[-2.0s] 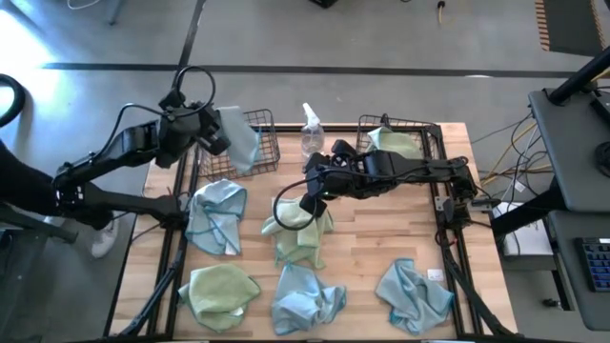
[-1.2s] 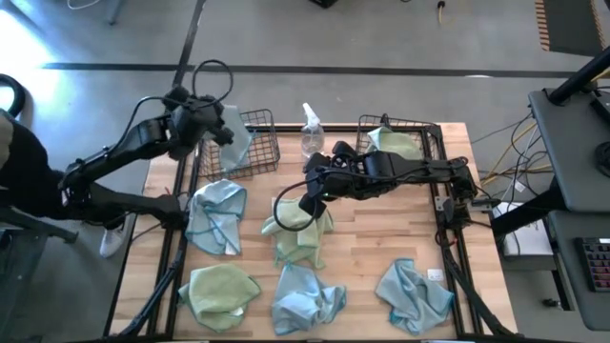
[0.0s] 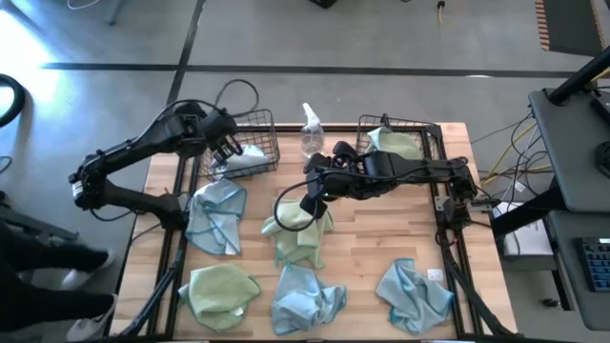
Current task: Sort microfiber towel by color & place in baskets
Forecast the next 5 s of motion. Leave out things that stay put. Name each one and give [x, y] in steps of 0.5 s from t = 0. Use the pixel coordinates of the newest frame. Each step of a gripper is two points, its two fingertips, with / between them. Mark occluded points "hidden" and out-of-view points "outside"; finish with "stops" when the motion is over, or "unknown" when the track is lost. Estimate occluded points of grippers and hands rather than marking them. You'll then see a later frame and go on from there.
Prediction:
robot's left gripper: [209, 121]/[217, 131] [210, 114]/[219, 123] [221, 126]/[227, 137] [236, 144]/[240, 154] [237, 139]/[241, 149] stops
robot's right gripper: [311, 180]/[315, 172] [311, 179]/[316, 171] [319, 179]/[324, 171] [329, 180]/[333, 173] [312, 195]/[317, 189] [309, 198]/[315, 192] [296, 225]/[300, 219] [298, 239]/[302, 233] [305, 227]/[309, 221] [303, 223]/[307, 217] [310, 215]/[313, 209]

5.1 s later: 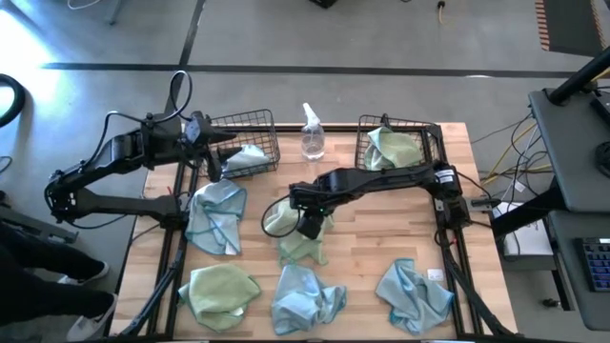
light green towel: [298, 217] [298, 217] [298, 217] [298, 217] [298, 217] [298, 217] [297, 217] [296, 217] [299, 211] [318, 196] [331, 184]
robot's right gripper: [312, 215]/[315, 209] [312, 215]/[315, 209] [307, 216]/[311, 209] [309, 220]/[313, 214] [307, 223]/[310, 218] [306, 221]/[307, 220] [306, 221]/[307, 220] [297, 215]/[298, 215] [302, 198]/[302, 197] [320, 175]/[320, 174] [336, 154]/[337, 154]

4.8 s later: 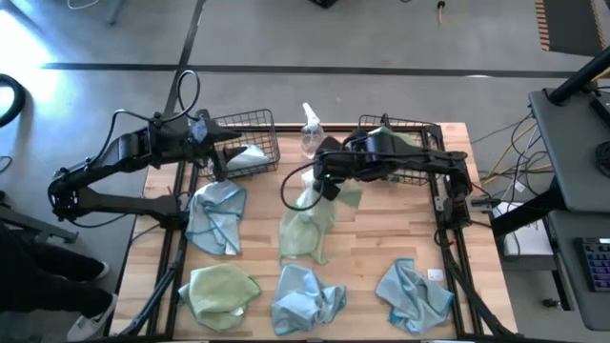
light green towel: [328, 188] [335, 177] [339, 160] [362, 133] [389, 112] [394, 135] [396, 142] [398, 149] [400, 154] stops
robot's left gripper: [242, 136]/[246, 148] [242, 136]/[246, 147] [242, 136]/[246, 147] [243, 131]/[248, 142] [244, 122]/[249, 132] [243, 119]/[249, 129] [243, 118]/[249, 129] [243, 119]/[249, 129] [243, 119]/[249, 129] [243, 126]/[248, 137] [244, 128]/[249, 139]
robot's right gripper: [333, 162]/[333, 161] [342, 138]/[343, 138] [351, 119]/[352, 118] [378, 96]/[379, 95] [406, 78]/[407, 77] [411, 105]/[412, 104] [419, 120]/[422, 118] [408, 133]/[413, 129] [366, 170]/[370, 165] [337, 196]/[341, 191] [323, 203]/[327, 198]

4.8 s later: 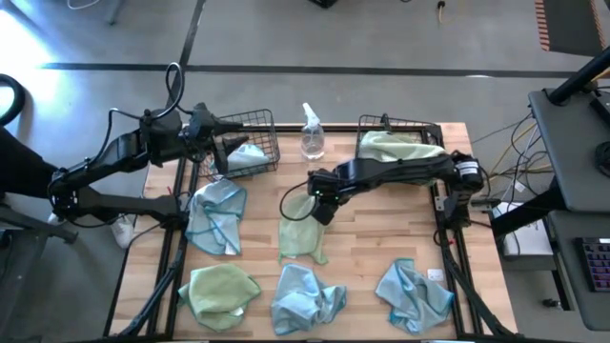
light green towel: [305, 227] [305, 227] [304, 228] [304, 229] [303, 230] [300, 231] [299, 232] [299, 232] [298, 232] stops
robot's right gripper: [327, 202]/[331, 197] [318, 204]/[322, 199] [318, 205]/[321, 199] [314, 207]/[318, 202] [310, 218]/[314, 213] [304, 220]/[307, 217] [305, 219]/[306, 218] [305, 219]/[306, 217] [301, 223]/[306, 216] [292, 221]/[296, 213] [300, 226]/[304, 218]

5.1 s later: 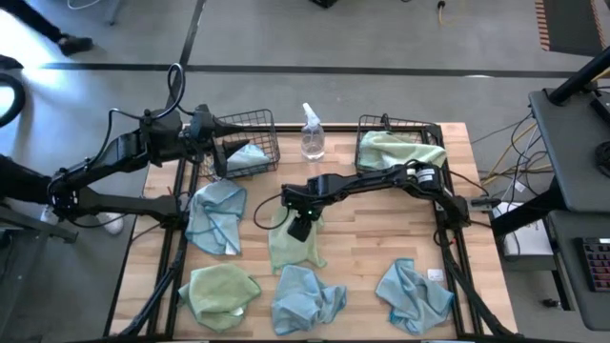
light green towel: [295, 234] [295, 235] [295, 235] [295, 235] [291, 215] [290, 181] [331, 145] [369, 131] [381, 141] [386, 145] [390, 147]
robot's right gripper: [300, 227]/[305, 218] [303, 235]/[307, 227] [302, 235]/[305, 229] [301, 230]/[301, 230] [296, 218]/[296, 218] [300, 181]/[300, 180] [344, 145]/[344, 145] [384, 125]/[384, 125] [394, 123]/[395, 123] [392, 125]/[396, 122] [387, 134]/[395, 129]

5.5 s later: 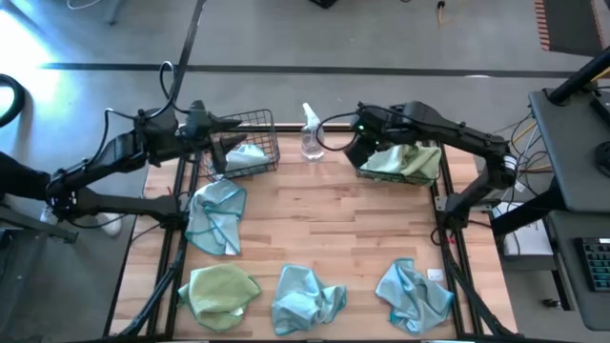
robot's left gripper: [242, 124]/[247, 135] [230, 127]/[234, 139] [221, 132]/[224, 144] [220, 132]/[224, 144] [220, 132]/[223, 144] [221, 133]/[224, 144] [228, 135]/[231, 146] stops
robot's right gripper: [362, 145]/[368, 141] [353, 158]/[358, 154] [378, 212]/[384, 209] [395, 250]/[401, 246] [412, 273]/[418, 270] [409, 293]/[415, 290] [414, 290]/[420, 287] [407, 294]/[413, 291] [408, 294]/[411, 292] [409, 294]/[409, 293] [389, 272]/[389, 272]

